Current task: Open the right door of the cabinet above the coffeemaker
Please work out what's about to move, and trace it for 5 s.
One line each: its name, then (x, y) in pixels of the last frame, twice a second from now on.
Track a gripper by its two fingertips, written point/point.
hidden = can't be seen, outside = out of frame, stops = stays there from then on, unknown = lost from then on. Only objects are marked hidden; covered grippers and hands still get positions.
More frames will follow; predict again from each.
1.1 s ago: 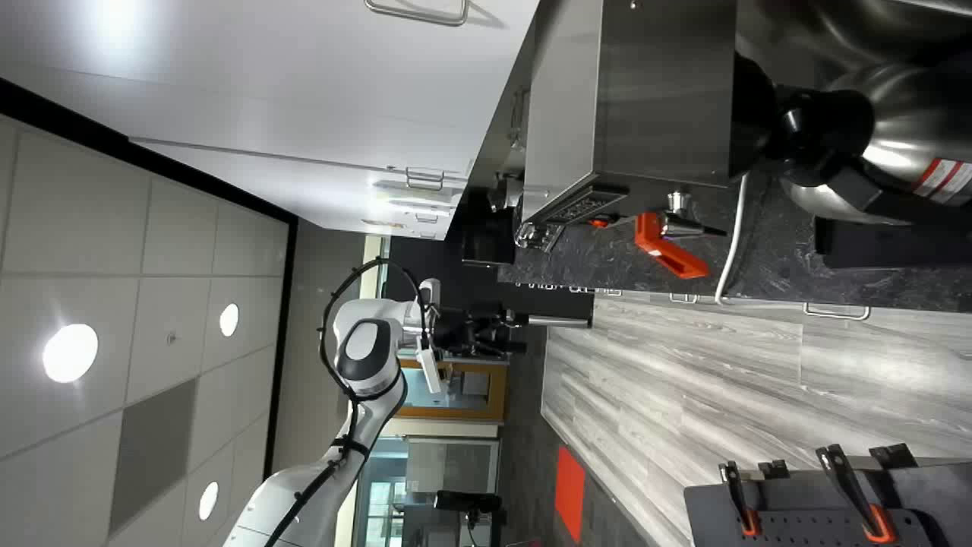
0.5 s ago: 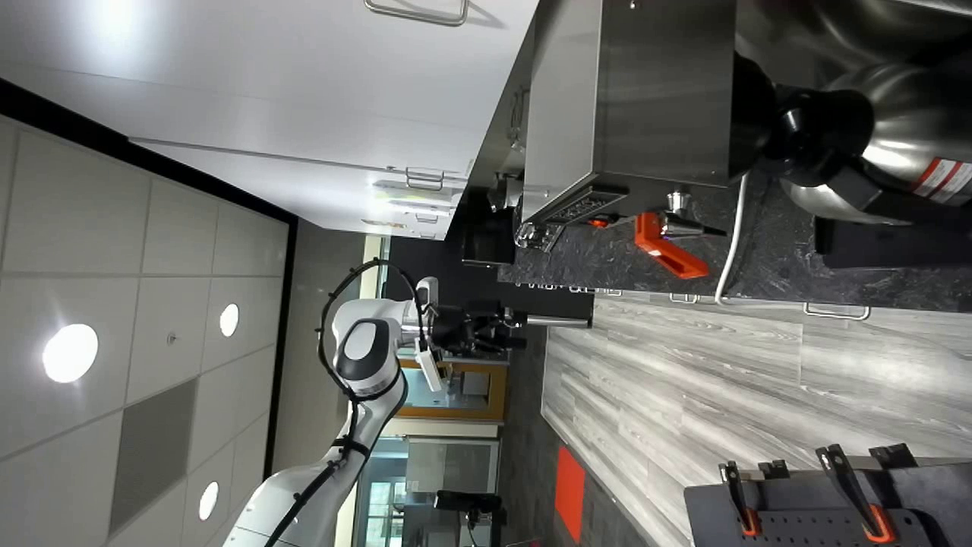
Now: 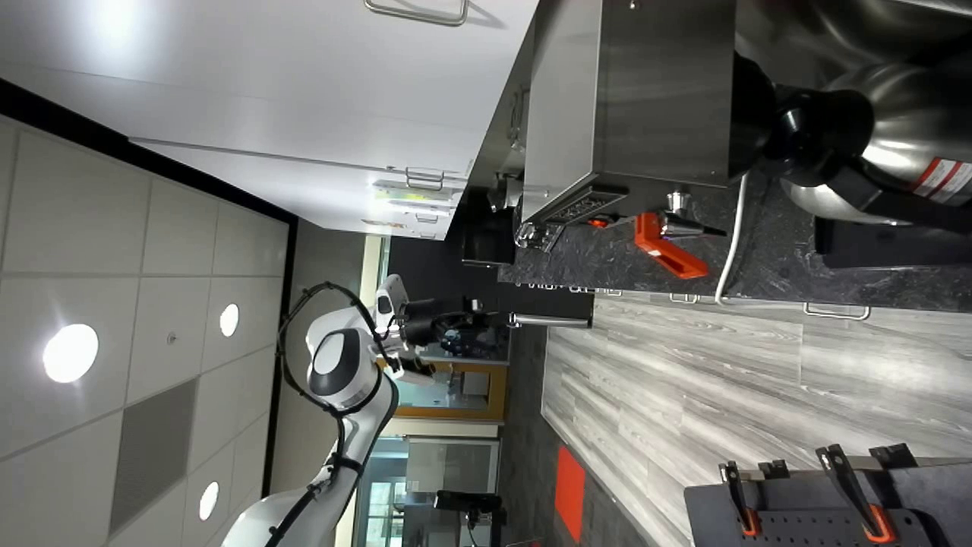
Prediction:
gripper: (499, 304)/(508, 318) (454, 271)/(475, 274) (400, 218)/(436, 209) (400, 217)/(437, 207) (368, 185)/(416, 174) (317, 101)/(384, 109) (323, 43)/(391, 69) (325, 28)/(391, 55) outside/(380, 5) outside outside

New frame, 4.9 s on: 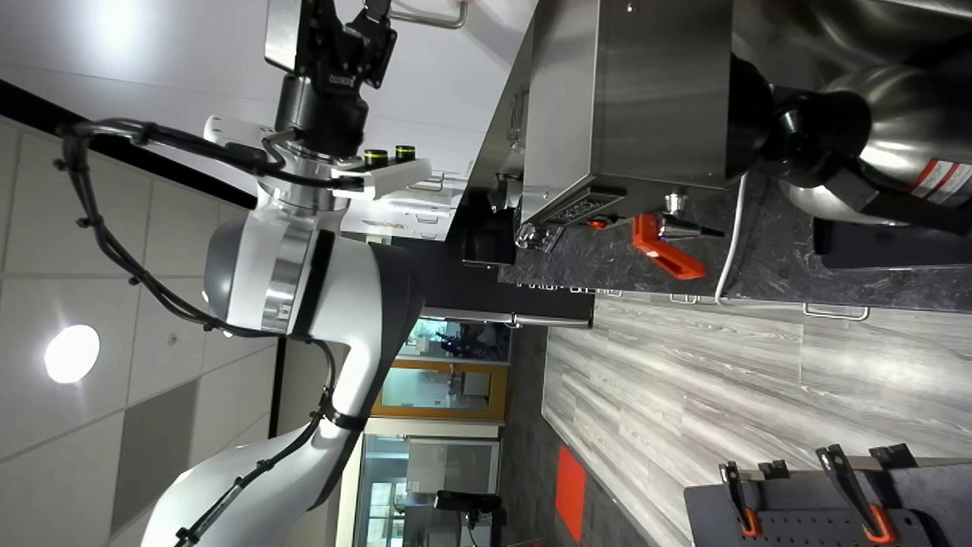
white cabinet door with metal handle: hidden hidden hidden (487, 8) (335, 37) (316, 54) (312, 63) (308, 71) (310, 70) (317, 57) (326, 41)
gripper: outside outside outside outside (369, 57)/(376, 53) (340, 116)/(369, 87) (312, 169)/(359, 123) (306, 173)/(356, 130) (228, 187)/(320, 160) (213, 187)/(305, 177) (299, 107)/(333, 113)

